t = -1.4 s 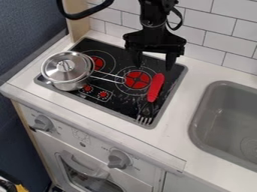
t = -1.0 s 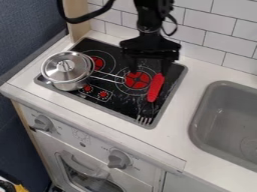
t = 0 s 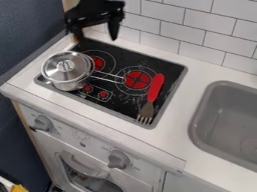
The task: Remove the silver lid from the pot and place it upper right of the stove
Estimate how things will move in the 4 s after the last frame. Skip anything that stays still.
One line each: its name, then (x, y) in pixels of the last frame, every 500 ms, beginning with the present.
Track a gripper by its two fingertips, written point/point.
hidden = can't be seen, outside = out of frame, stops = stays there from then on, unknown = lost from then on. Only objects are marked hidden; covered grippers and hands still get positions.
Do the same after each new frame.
silver lid: (66, 67) (66, 67) (66, 67) (66, 68) (70, 62) (81, 49) (108, 41) (126, 53) (143, 65)
black robot gripper: (80, 44)/(114, 40) (57, 59)/(85, 51) (53, 71)/(80, 64) (62, 71)/(72, 66) (67, 65)/(73, 62) (79, 50)/(84, 48) (106, 42)/(111, 40) (123, 54)/(129, 53) (140, 67)/(146, 66)

